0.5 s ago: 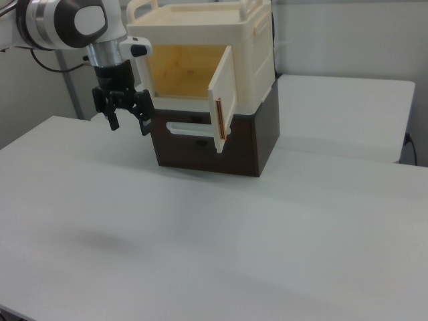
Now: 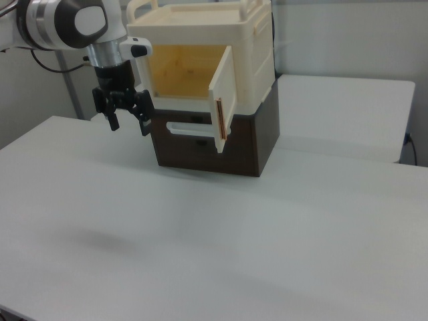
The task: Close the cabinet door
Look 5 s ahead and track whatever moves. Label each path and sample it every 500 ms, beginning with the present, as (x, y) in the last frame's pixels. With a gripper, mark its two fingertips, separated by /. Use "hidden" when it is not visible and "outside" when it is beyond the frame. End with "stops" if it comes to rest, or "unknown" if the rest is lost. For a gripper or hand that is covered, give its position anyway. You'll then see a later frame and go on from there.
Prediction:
cream cabinet door with copper handle: (223, 98) (223, 98) (223, 98) (223, 98) (223, 98) (223, 98) (216, 97) (209, 96) (201, 95) (195, 85) (189, 74)
gripper: (147, 134)/(119, 130) (147, 134)/(119, 130) (143, 137)/(125, 135) (134, 137)/(134, 137) (142, 113)/(142, 113) (171, 74)/(171, 74) (231, 66)/(231, 66) (251, 82)/(251, 81) (210, 82)/(209, 82) (186, 81)/(186, 81) (180, 70)/(180, 70)

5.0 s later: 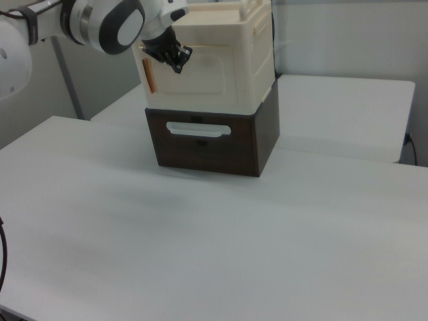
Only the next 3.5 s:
gripper: (180, 70)/(180, 70) (186, 64)/(186, 64) (190, 59)/(190, 59) (190, 60)/(190, 60) (170, 114)/(170, 114) (145, 136)/(144, 136) (132, 136)/(126, 135) (143, 134)/(116, 131)

